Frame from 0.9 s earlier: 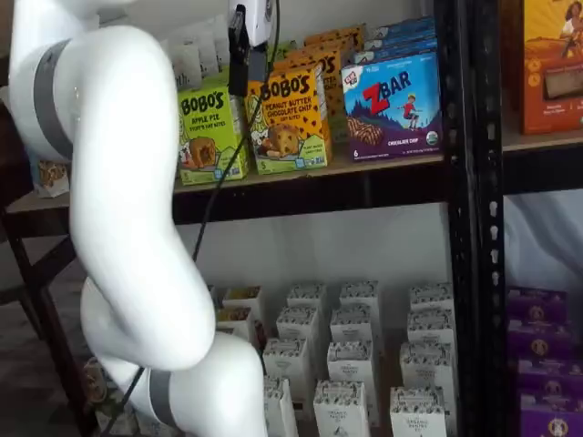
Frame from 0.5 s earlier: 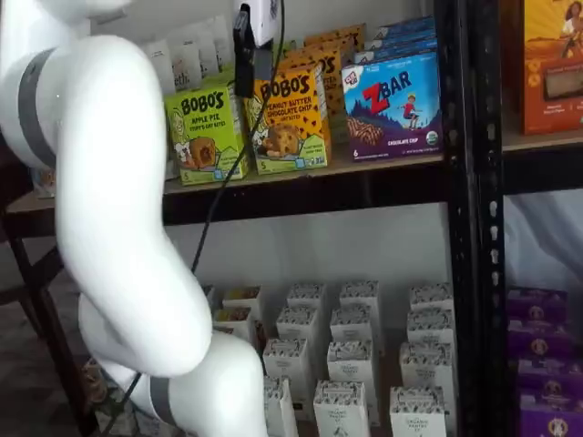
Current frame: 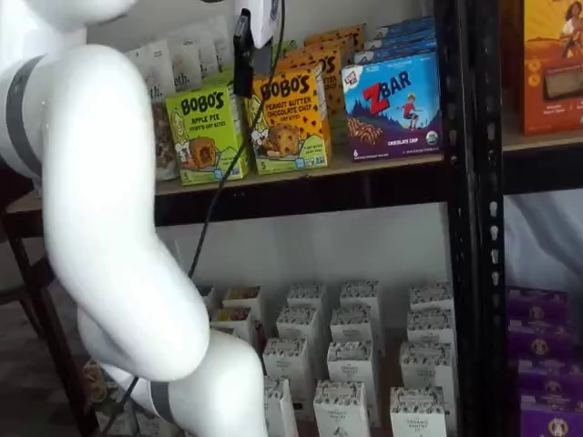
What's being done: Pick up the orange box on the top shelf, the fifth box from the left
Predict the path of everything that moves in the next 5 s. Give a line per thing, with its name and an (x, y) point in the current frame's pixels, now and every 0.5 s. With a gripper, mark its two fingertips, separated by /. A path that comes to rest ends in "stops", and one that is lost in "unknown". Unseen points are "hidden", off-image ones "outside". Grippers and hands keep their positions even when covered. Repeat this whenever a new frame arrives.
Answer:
gripper: (244, 91)/(262, 69) (253, 84)/(269, 56) (269, 77)/(283, 42) (275, 75)/(288, 44) (280, 71)/(292, 41) (279, 71)/(290, 38) (276, 74)/(288, 48) (277, 77)/(289, 53) (273, 84)/(285, 63) (265, 93)/(278, 74) (261, 102)/(274, 82)

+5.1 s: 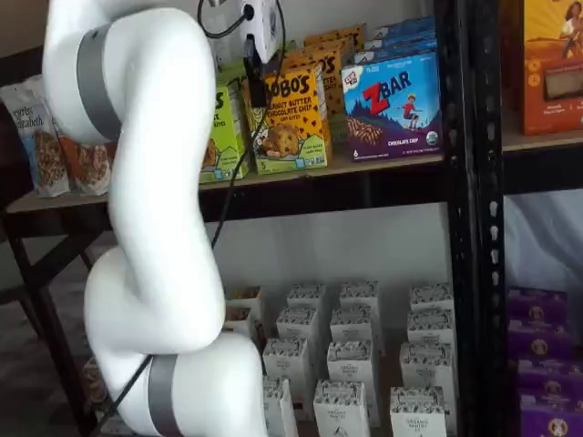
gripper: (260, 103)/(273, 82) (263, 107)/(275, 86) (265, 104)/(274, 89) (264, 102)/(271, 90) (264, 101)/(271, 89) (265, 100)/(272, 88) (267, 101)/(271, 92) (268, 101)/(272, 94) (268, 102)/(272, 95) (266, 99)/(270, 92) (260, 98)/(264, 91)

